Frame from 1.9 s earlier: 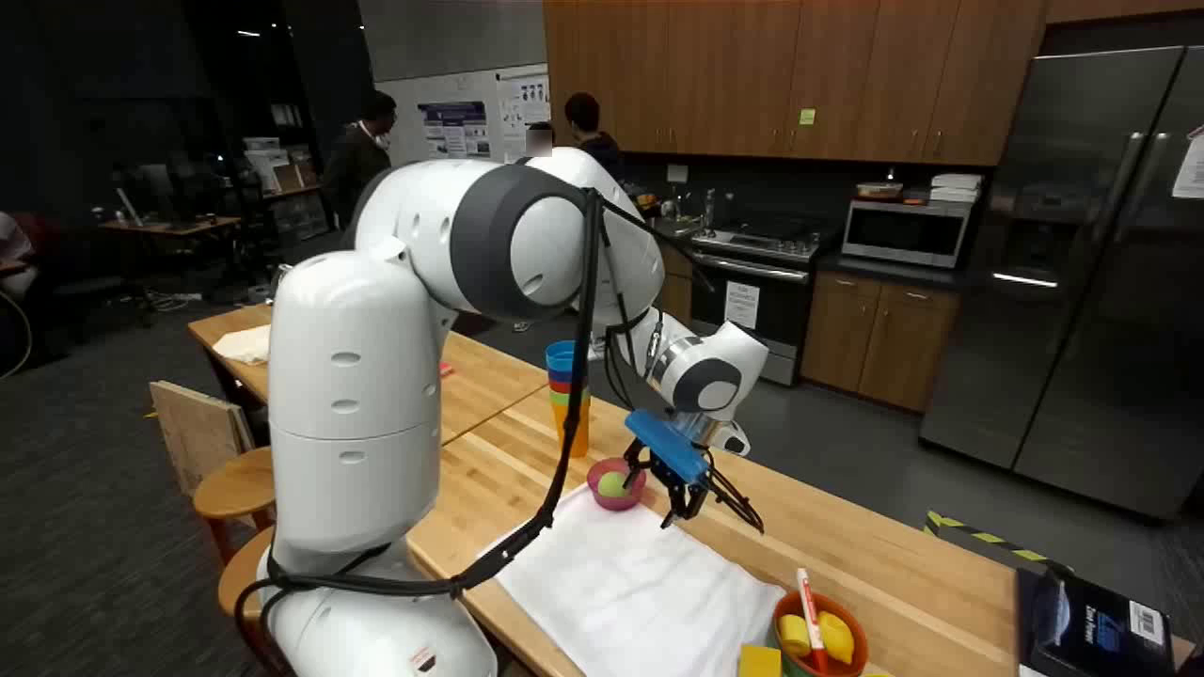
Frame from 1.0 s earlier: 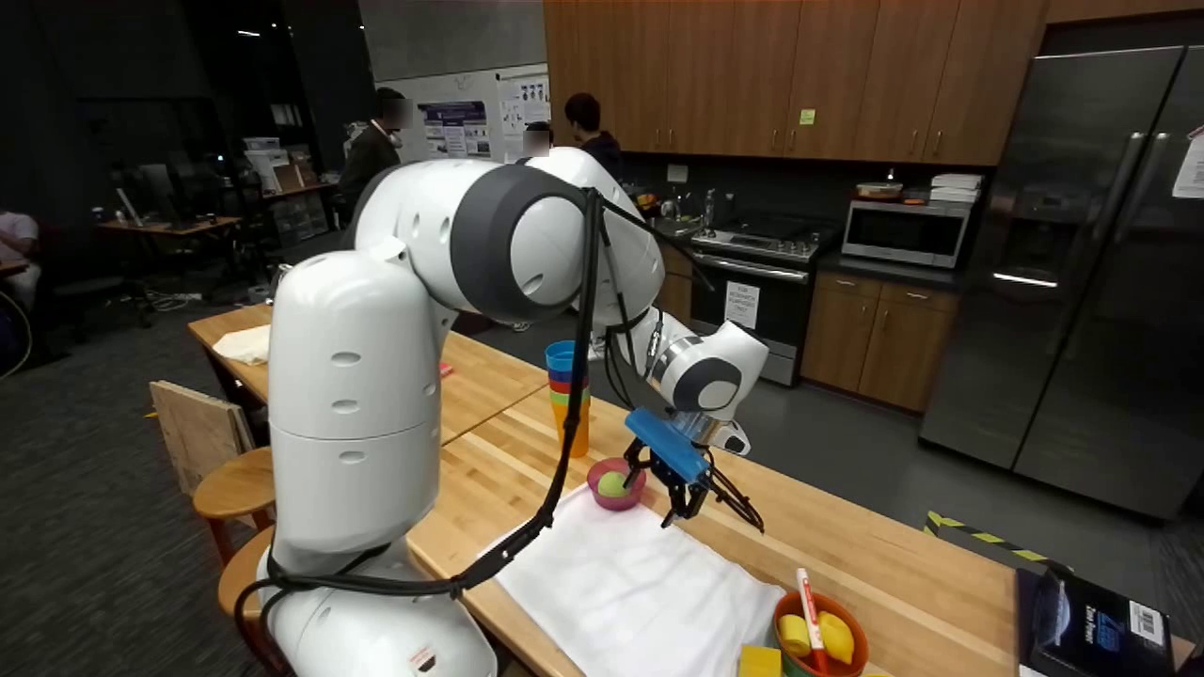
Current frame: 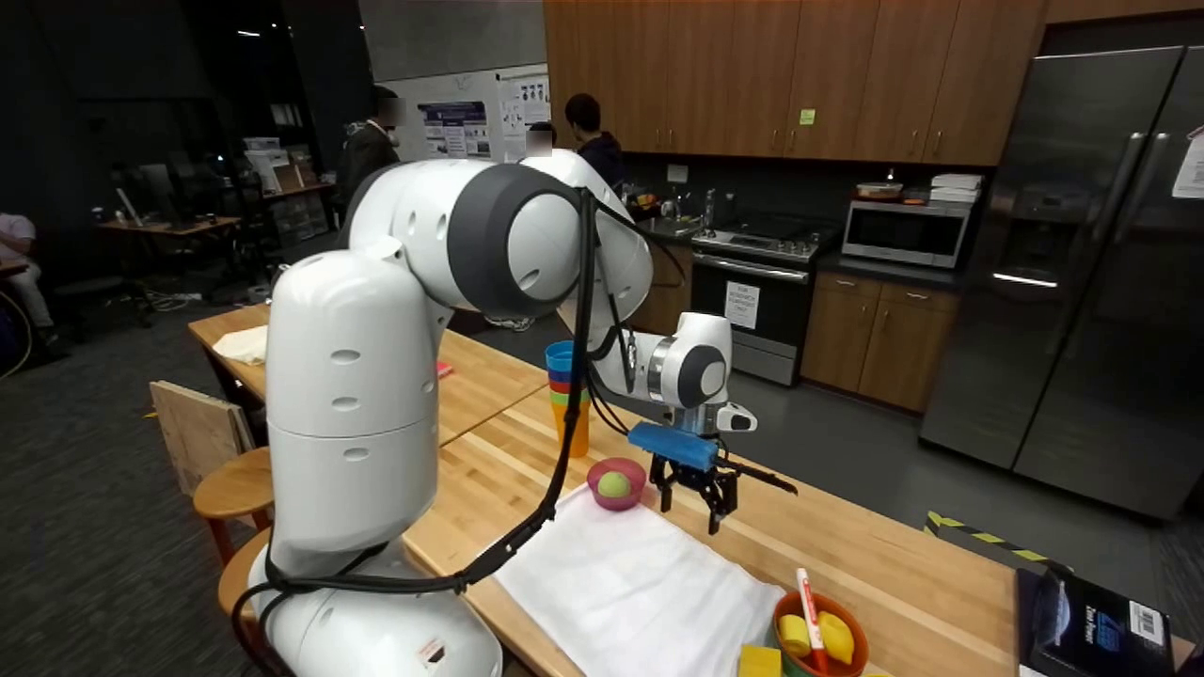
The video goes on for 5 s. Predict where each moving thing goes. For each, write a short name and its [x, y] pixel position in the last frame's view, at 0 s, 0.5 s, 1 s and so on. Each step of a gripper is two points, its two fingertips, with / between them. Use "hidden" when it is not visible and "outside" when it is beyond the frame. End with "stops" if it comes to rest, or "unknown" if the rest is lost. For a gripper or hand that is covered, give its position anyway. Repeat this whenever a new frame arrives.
gripper: [712, 532]/[667, 512] [715, 532]/[671, 513] [715, 532]/[671, 513] [715, 532]/[671, 513] [715, 532]/[671, 513] [715, 532]/[671, 513] [715, 532]/[671, 513] [768, 519]/[721, 504] [838, 518]/[786, 500] [839, 532]/[786, 510] [839, 532]/[786, 510]

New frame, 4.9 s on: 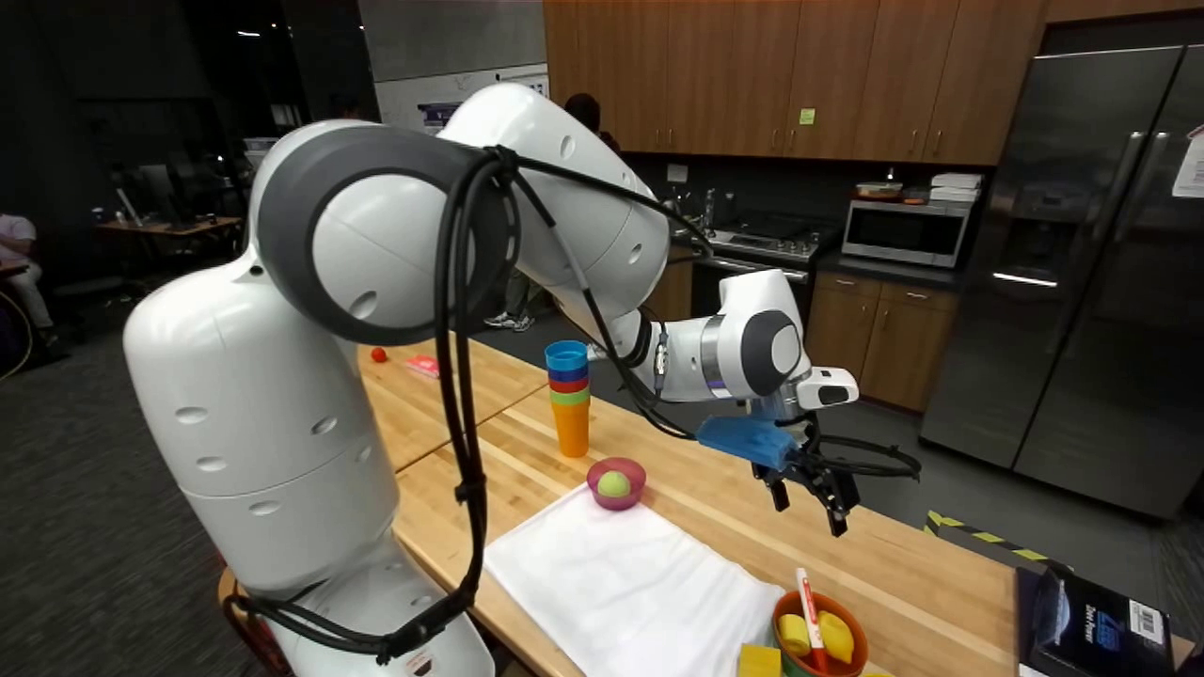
gripper: [839, 532]/[786, 510] [839, 532]/[786, 510] [839, 532]/[786, 510] [839, 532]/[786, 510] [839, 532]/[786, 510] [839, 532]/[786, 510] [839, 532]/[786, 510] [839, 532]/[786, 510] [835, 530]/[782, 508] [828, 557]/[779, 533] [813, 598]/[766, 571]

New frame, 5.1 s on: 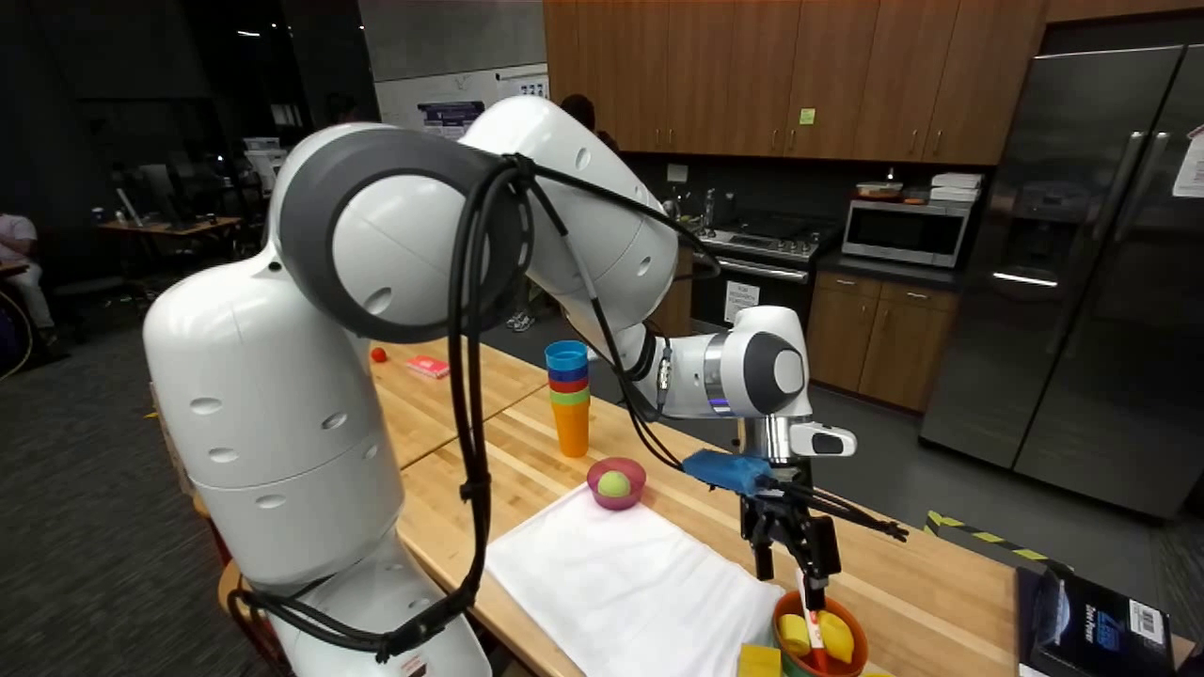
gripper: [815, 608]/[768, 580] [835, 652]/[783, 620] [833, 647]/[781, 616] [832, 648]/[780, 616] [834, 647]/[782, 612] [832, 639]/[786, 591] [822, 637]/[785, 580] [817, 639]/[780, 581] outside/[768, 630] outside/[781, 655] outside/[781, 659]

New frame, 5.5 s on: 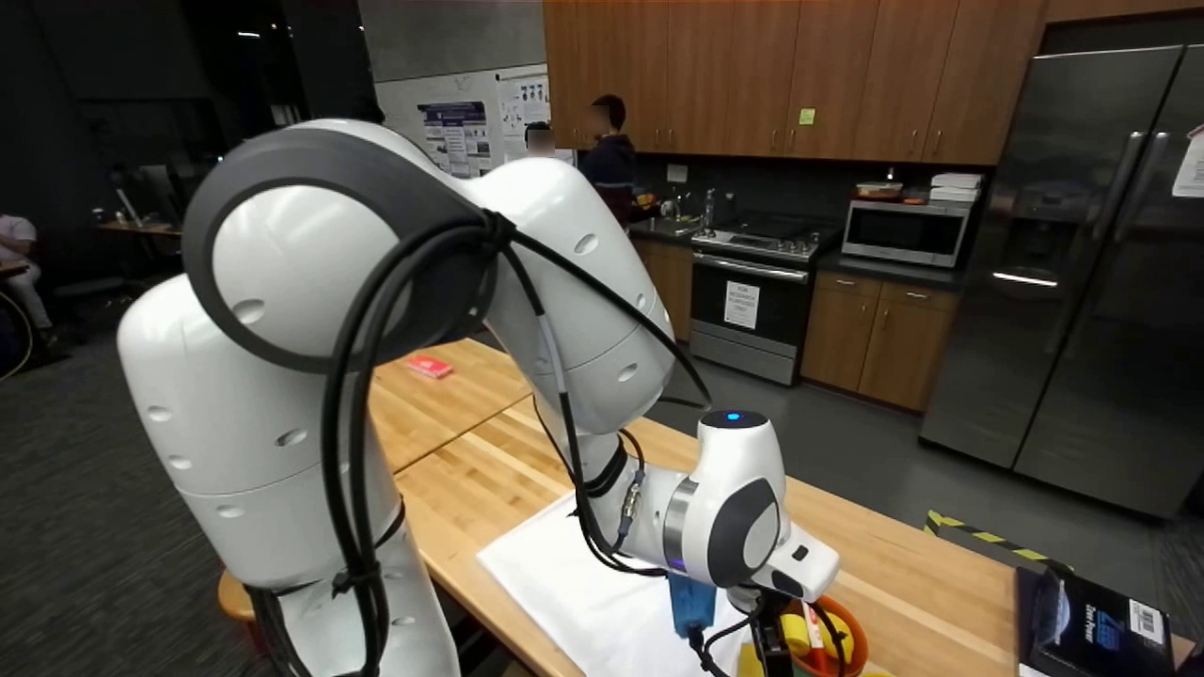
gripper: outside/[763, 642] outside/[755, 632] outside/[764, 641] outside/[768, 644] outside/[768, 643] outside/[768, 658] outside/[765, 661] [784, 673]/[763, 639] [787, 639]/[755, 600] stops

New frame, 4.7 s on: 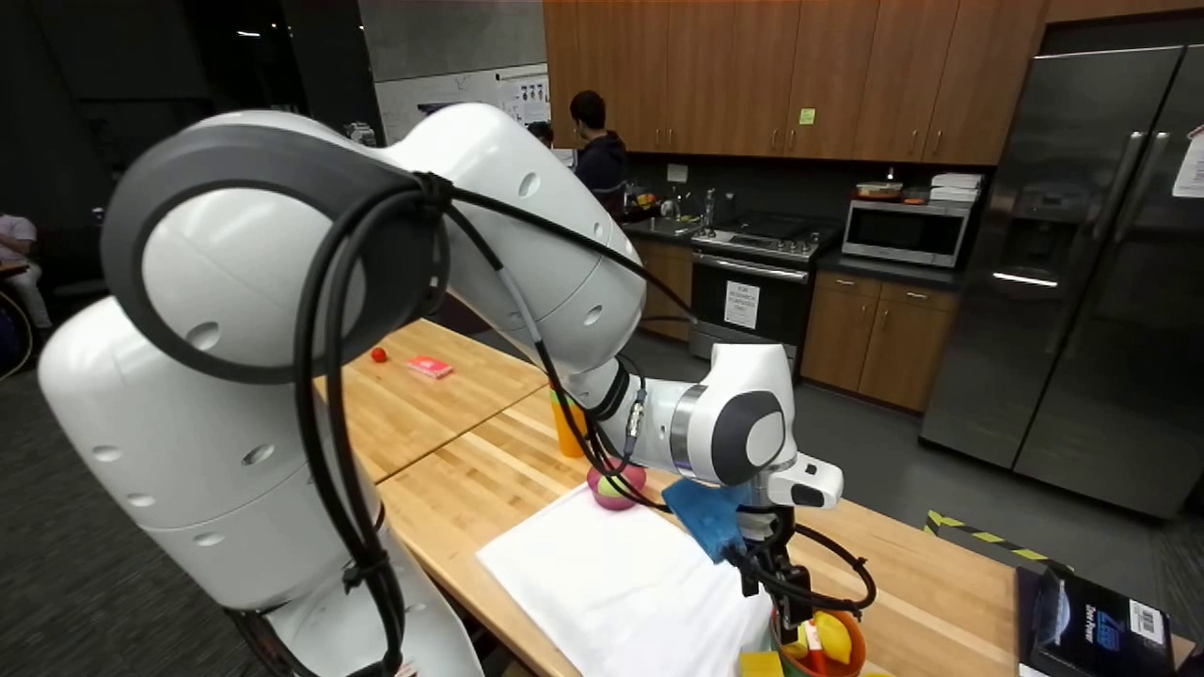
gripper: [789, 639]/[753, 597] [787, 662]/[745, 615] outside outside outside outside/[775, 649] outside/[747, 632] outside/[743, 651] outside/[751, 659] outside/[767, 669] outside/[770, 654]

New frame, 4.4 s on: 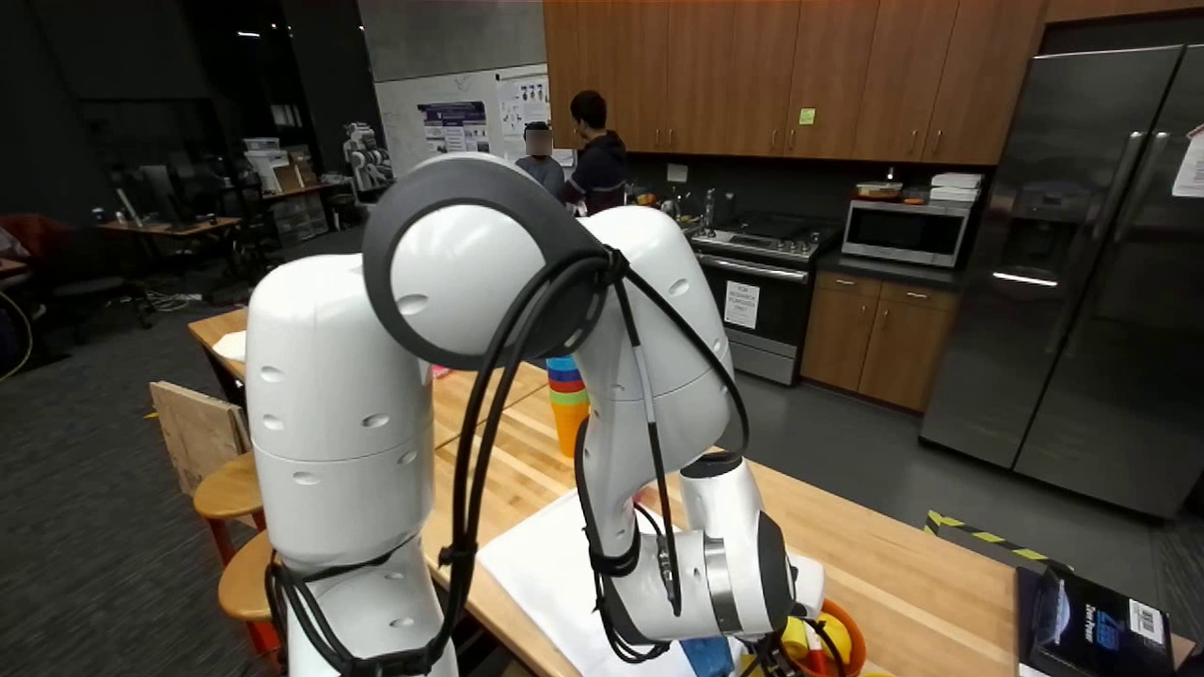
yellow block: [760, 669] [746, 661] [732, 653] [722, 646] [720, 643] [720, 645] [720, 646] [720, 647] hidden hidden hidden
orange bowl: [818, 636] [806, 629] [794, 623] [786, 619] [786, 619] [786, 619] [786, 619] [786, 619] [784, 619] [779, 618] [771, 617]
green bowl: [811, 654] [801, 649] [791, 643] [785, 639] [785, 639] [785, 639] [785, 639] [785, 639] [782, 639] [777, 639] [769, 637]
red and white marker: [807, 619] [797, 613] [787, 607] [781, 603] [783, 600] [783, 602] [783, 603] [783, 604] [780, 604] [776, 603] [767, 602]
yellow toy lemon: [831, 636] [821, 629] [810, 623] [803, 619] [801, 619] [801, 619] [801, 619] [801, 619] [800, 619] [796, 617] [786, 615]
small yellow piece: [792, 634] [781, 627] [771, 620] [764, 615] [764, 615] [764, 615] [764, 615] [764, 615] [762, 615] [757, 614] [751, 613]
gripper: outside/[763, 665] outside/[775, 657] [731, 671]/[707, 640] [709, 660]/[680, 630] [717, 663]/[675, 621] [723, 664]/[676, 617] [735, 669]/[691, 620] [741, 647]/[699, 600] [729, 652]/[694, 610] [722, 654]/[698, 625] [708, 655]/[683, 627]

